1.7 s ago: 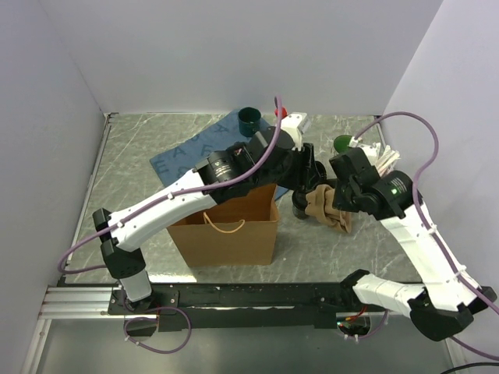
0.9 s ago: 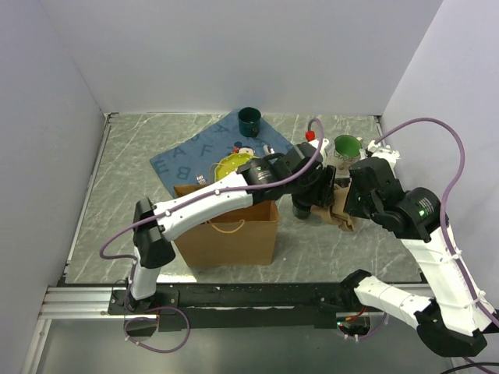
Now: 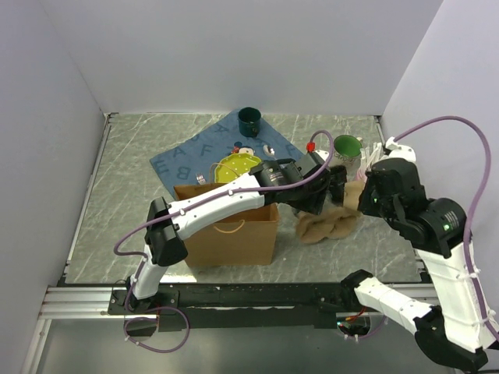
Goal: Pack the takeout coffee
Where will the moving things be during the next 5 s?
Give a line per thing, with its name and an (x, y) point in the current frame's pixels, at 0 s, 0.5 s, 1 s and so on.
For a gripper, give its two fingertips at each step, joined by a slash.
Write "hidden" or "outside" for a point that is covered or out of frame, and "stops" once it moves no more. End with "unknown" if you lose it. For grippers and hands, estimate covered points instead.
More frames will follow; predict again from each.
cardboard cup carrier: (351, 194) (347, 189) (334, 164) (299, 133) (258, 148) (244, 156) (239, 157) (232, 145) (222, 133) (216, 130) (215, 132)
cardboard cup carrier: (327, 224) (320, 230) (316, 233) stops
robot's left gripper: (305, 205)/(320, 211) (310, 191)/(327, 196) (284, 137)/(301, 135) (226, 116)/(244, 111) (180, 111)/(198, 106) (196, 123)/(208, 121) (201, 138)/(207, 137) (199, 126)/(199, 126) (176, 114)/(177, 114) (173, 121)/(174, 121) (172, 123)/(172, 123)
robot's right gripper: (362, 196)/(362, 196) (367, 189)/(367, 189) (347, 177)/(347, 177) (324, 138)/(324, 138) (292, 166)/(292, 166) (279, 176)/(279, 176) (274, 175)/(274, 175) (272, 191)/(273, 180) (271, 126)/(274, 125) (262, 156)/(265, 158) (262, 148)/(266, 152)

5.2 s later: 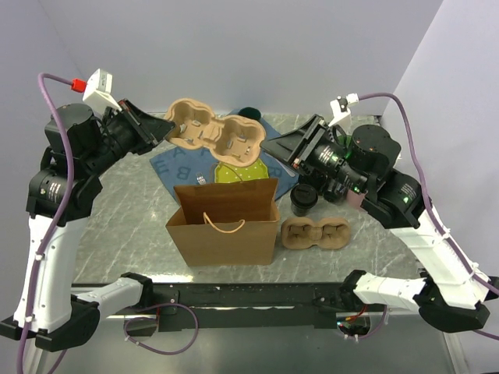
cardboard cup carrier: (215, 132) (217, 133) (239, 163) (236, 184) (232, 191) (232, 188) (230, 182) (230, 188) (226, 200) (223, 206) (227, 203)
robot's left gripper: (172, 124)/(173, 123) (172, 127)/(178, 124) (154, 155)/(172, 148) (167, 184)/(183, 179) (168, 201)/(184, 197) (173, 202)/(181, 199) stops
robot's right gripper: (261, 142)/(265, 146) (257, 142)/(257, 142) (289, 161)/(289, 161) (281, 182)/(281, 182) (274, 186)/(274, 186) (272, 184)/(272, 184) (271, 178)/(271, 178) (274, 184)/(274, 184) (261, 195)/(261, 195) (261, 199)/(261, 199) (267, 199)/(267, 199)

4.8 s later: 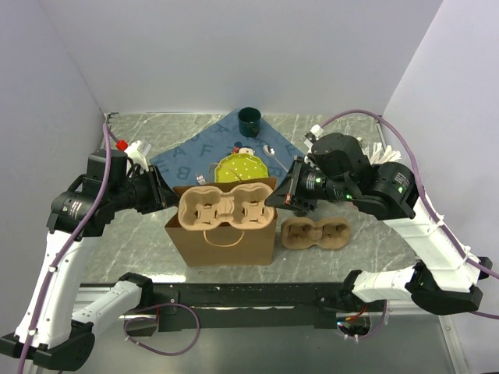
cardboard cup carrier: (227, 206) (227, 196) (228, 193) (228, 199) (223, 204) (218, 205) (219, 204) (222, 199) (224, 196) (221, 202) hidden
robot's right gripper: (267, 201)/(267, 201) (268, 192)/(268, 192) (262, 187)/(262, 187) (265, 193)/(265, 193) (255, 197)/(255, 197) (253, 200)/(253, 200) (256, 194)/(256, 194) (255, 194)/(255, 194) (257, 185)/(257, 185) (255, 196)/(255, 196) (255, 197)/(260, 199)

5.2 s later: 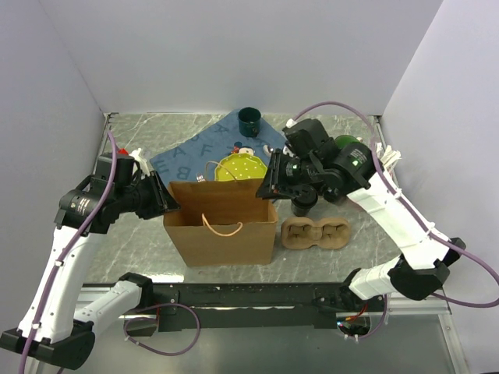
cardboard cup carrier: (316, 233) (316, 233) (316, 233) (316, 233) (317, 233) (323, 234) (334, 239) (339, 242) stops
robot's left gripper: (174, 209)/(179, 206) (168, 199)/(185, 191) (149, 177)/(177, 166) (149, 179)/(177, 169) (152, 179)/(180, 171) (155, 179)/(183, 171) (155, 178)/(183, 170) (154, 178)/(182, 172) (152, 181)/(180, 176) (151, 183)/(179, 179) (154, 183)/(182, 179)
robot's right gripper: (257, 194)/(262, 195) (270, 176)/(273, 176) (311, 206)/(322, 210) (323, 231)/(335, 237) (321, 222)/(330, 228) (326, 220)/(328, 221) (341, 227)/(349, 232) (328, 170)/(343, 170) (322, 167)/(336, 162) (325, 166)/(340, 160) (329, 169)/(343, 163)

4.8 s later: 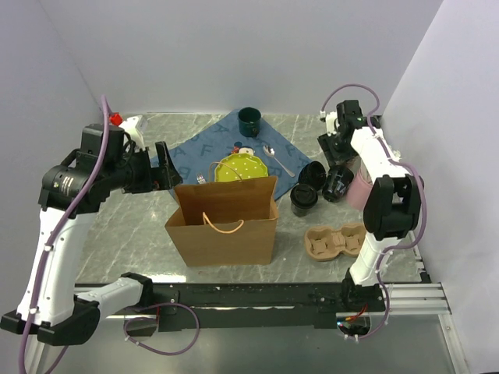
robot's left gripper: (152, 183)/(181, 180) (154, 183)/(183, 179) (155, 183)/(183, 179) (156, 183)/(185, 178) (157, 182)/(185, 178) (158, 182)/(186, 177) (158, 182)/(186, 177) (160, 180)/(187, 176) (164, 180)/(191, 177) (166, 179)/(193, 177) (163, 175)/(192, 174)
robot's right gripper: (330, 166)/(344, 160) (331, 171)/(345, 165) (332, 169)/(347, 164) (328, 173)/(342, 169) (333, 172)/(342, 170) (329, 175)/(337, 174) (331, 178)/(333, 177) (334, 175)/(334, 175) (331, 173)/(331, 173) (327, 173)/(327, 173) (326, 172)/(332, 171)

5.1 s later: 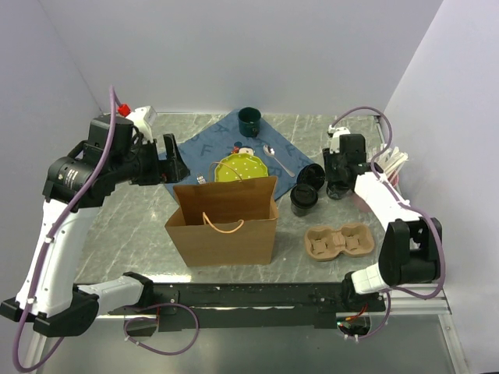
brown paper bag: (224, 223) (224, 223) (224, 223) (224, 221) (222, 217) (219, 213) (222, 217) stops
robot's left gripper: (159, 174)/(188, 172) (148, 179)/(177, 173) (163, 208)/(185, 199) (178, 206)/(179, 205) (180, 211)/(180, 211) (176, 204)/(176, 204) (169, 205)/(176, 202) (162, 205)/(182, 197) (151, 199)/(180, 189) (144, 201)/(172, 192) (144, 203)/(171, 192)
robot's right gripper: (327, 173)/(334, 172) (324, 160)/(338, 159) (306, 162)/(329, 164) (272, 179)/(294, 179) (258, 197)/(279, 195) (261, 186)/(261, 186) (262, 191)/(264, 191) (256, 190)/(270, 189) (287, 173)/(301, 173) (303, 201)/(326, 199) (293, 191)/(316, 190)

